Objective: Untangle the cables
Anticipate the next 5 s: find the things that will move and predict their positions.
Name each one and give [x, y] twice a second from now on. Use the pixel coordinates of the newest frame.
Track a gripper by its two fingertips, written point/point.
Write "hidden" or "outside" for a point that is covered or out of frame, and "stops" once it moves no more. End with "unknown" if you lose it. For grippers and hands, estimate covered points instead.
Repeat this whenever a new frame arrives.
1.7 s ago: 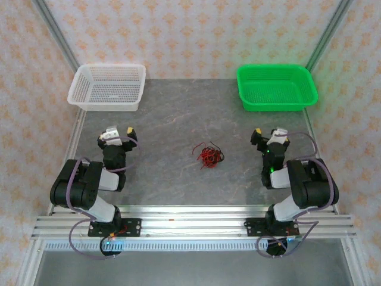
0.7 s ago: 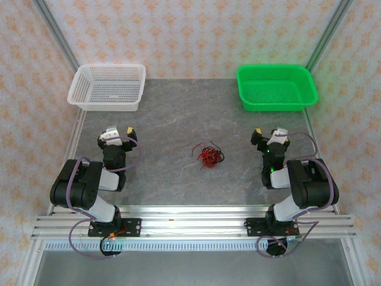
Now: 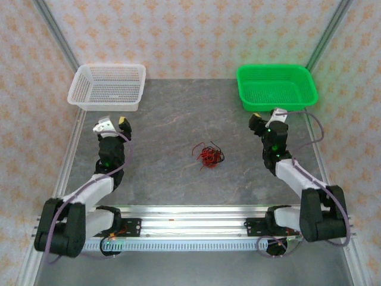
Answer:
long red cable: [208, 155] [208, 155] [208, 155] [206, 155] [204, 153] [199, 152] [201, 151] [205, 156] [206, 157] [203, 160] [194, 162]
short red cable: [207, 155] [207, 155] [206, 155] [205, 154] [203, 153] [198, 151] [200, 150] [204, 155] [205, 157] [202, 158] [193, 160]
black cable: [214, 154] [214, 154] [214, 153] [214, 152] [213, 151] [208, 150] [207, 150] [209, 154] [209, 156] [206, 158] [200, 160]
robot's left gripper: [107, 123]/[121, 118] [141, 132]/[154, 130] [149, 137]/[162, 136] [149, 137]/[162, 137] [153, 137]/[166, 137] [160, 138]/[173, 139] [177, 149]/[189, 154] [190, 156]/[201, 164] [196, 153]/[203, 158] [201, 156]/[201, 156] [190, 160]/[190, 160]
robot's right gripper: [257, 115]/[272, 119] [224, 144]/[238, 148] [216, 163]/[226, 167] [214, 161]/[221, 163] [211, 158]/[216, 159] [209, 155]/[209, 155] [210, 152]/[211, 152] [213, 158]/[213, 158] [212, 159]/[212, 159] [213, 158]/[213, 158] [204, 154]/[215, 155]

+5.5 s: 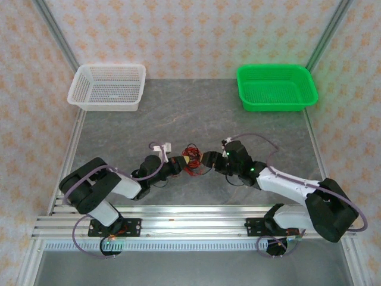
long red cable: [192, 160] [192, 159] [194, 158] [198, 156] [200, 156] [199, 158] [198, 160] [190, 158] [187, 156] stops
short red cable: [191, 159] [191, 158] [193, 156] [197, 154] [199, 153] [198, 155] [197, 157] [189, 155] [187, 153] stops
black cable: [195, 159] [195, 157] [198, 156] [202, 154] [203, 153] [203, 154] [202, 155] [195, 153] [192, 150] [191, 148] [190, 146]
robot's left gripper: [188, 158]/[188, 158] [189, 157]/[190, 157] [189, 153]/[189, 153] [177, 145]/[187, 146] [180, 155]/[191, 158] [188, 153]/[197, 159] [194, 155]/[194, 155] [183, 158]/[183, 158] [180, 151]/[180, 152] [180, 150]/[181, 150] [183, 151]/[183, 151]
robot's right gripper: [202, 158]/[212, 162] [198, 160]/[205, 164] [196, 155]/[197, 155] [207, 152]/[208, 152] [208, 147]/[209, 147] [206, 151]/[206, 150] [204, 152]/[204, 151] [198, 152]/[209, 153] [193, 158]/[200, 163] [185, 153]/[190, 158] [185, 152]/[185, 152]

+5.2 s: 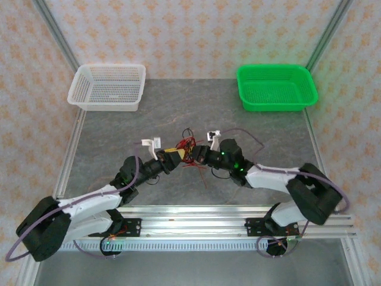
long red cable: [188, 153] [197, 156] [206, 159] [224, 158] [227, 159] [229, 160] [227, 159] [221, 157] [215, 158] [217, 159] [218, 158]
short red cable: [188, 150] [196, 154] [204, 158] [220, 157] [223, 157] [225, 157] [222, 156] [215, 153] [208, 154] [209, 154] [212, 153]
black cable: [189, 145] [199, 147] [209, 150] [231, 159] [233, 159] [235, 160] [233, 160] [224, 160] [218, 162] [220, 163] [222, 161]
robot's left gripper: [181, 149]/[184, 150] [172, 143]/[182, 148] [179, 153]/[188, 156] [193, 155]/[204, 159] [199, 155]/[211, 159] [204, 162]/[218, 166] [201, 163]/[214, 166] [164, 153]/[177, 153] [167, 147]/[182, 148] [181, 154]/[196, 158] [192, 155]/[206, 158]
robot's right gripper: [188, 150]/[188, 150] [202, 146]/[203, 146] [212, 141]/[212, 141] [251, 151]/[251, 151] [254, 151]/[262, 158] [244, 145]/[260, 154] [235, 158]/[249, 163] [237, 160]/[245, 162] [229, 160]/[234, 161] [222, 150]/[235, 153] [222, 163]/[236, 166]

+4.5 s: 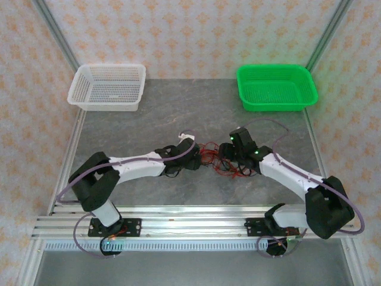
long red cable: [217, 159] [218, 158] [216, 157] [214, 156] [213, 156] [213, 156] [213, 156] [212, 156] [212, 156] [212, 155] [200, 154]
short red cable: [209, 154] [212, 153] [209, 151] [205, 150] [204, 149] [205, 150] [205, 151] [205, 150] [205, 150] [204, 150] [192, 150]
black cable: [220, 163] [222, 161] [218, 160] [213, 158] [212, 158] [212, 159] [213, 159] [213, 159] [213, 159] [213, 159] [203, 158]
robot's left gripper: [181, 154]/[197, 158] [192, 155]/[206, 158] [186, 150]/[199, 151] [148, 151]/[162, 149] [169, 146]/[186, 148] [184, 149]/[200, 152] [175, 149]/[191, 149] [138, 151]/[156, 149] [152, 145]/[170, 145] [182, 146]/[190, 147] [175, 149]/[183, 149]
robot's right gripper: [222, 150]/[235, 153] [222, 164]/[236, 166] [225, 165]/[237, 167] [227, 165]/[236, 166] [224, 166]/[236, 166] [222, 166]/[236, 166] [226, 165]/[237, 166] [227, 164]/[236, 165] [222, 160]/[238, 161] [227, 155]/[240, 158] [233, 167]/[238, 168]

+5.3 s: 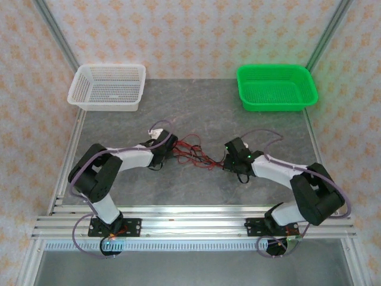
black cable: [197, 157] [194, 158] [192, 157] [192, 157] [191, 155] [191, 153] [191, 152] [190, 155] stops
robot's left gripper: [158, 151]/[166, 149] [154, 154]/[163, 152] [154, 154]/[163, 152] [154, 154]/[163, 152] [154, 155]/[162, 152] [152, 154]/[161, 152] [150, 154]/[160, 152] [149, 155]/[159, 152] [161, 136]/[174, 134] [159, 142]/[172, 141] [164, 142]/[175, 144]
robot's right gripper: [231, 165]/[231, 165] [214, 157]/[223, 159] [197, 168]/[205, 168] [201, 168]/[210, 169] [211, 165]/[211, 165] [219, 150]/[219, 150] [239, 145]/[239, 145] [243, 150]/[247, 150] [235, 152]/[248, 155] [213, 148]/[227, 150] [211, 146]/[224, 149]

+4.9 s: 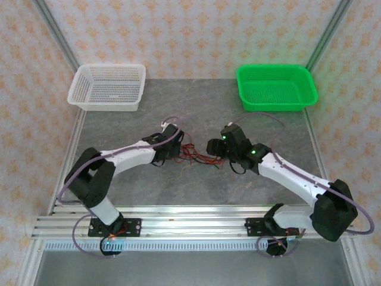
long red cable: [189, 153] [189, 153] [189, 153] [188, 153] [184, 155] [180, 158] [181, 158] [195, 155] [220, 153] [227, 155] [227, 156]
short red cable: [179, 150] [179, 150] [179, 148] [179, 146] [178, 143] [176, 139] [173, 131] [173, 121] [176, 120] [168, 126] [166, 128]
black cable: [190, 156] [190, 156] [190, 156] [188, 156] [185, 157] [182, 157] [183, 157] [196, 154] [218, 153] [223, 154] [220, 155]
robot's left gripper: [163, 144]/[175, 146] [167, 136]/[173, 137] [171, 128]/[171, 128] [180, 123]/[180, 123] [182, 118]/[182, 118] [176, 99]/[176, 99] [159, 72]/[159, 72] [136, 49]/[136, 49] [136, 50]/[136, 50] [150, 86]/[150, 86] [157, 102]/[157, 102]
robot's right gripper: [210, 146]/[224, 149] [211, 146]/[224, 149] [207, 146]/[220, 149] [189, 141]/[199, 144] [175, 140]/[184, 142] [186, 159]/[195, 161] [191, 161]/[200, 164] [207, 159]/[217, 162] [245, 154]/[255, 160] [231, 137]/[245, 142] [202, 142]/[216, 145]

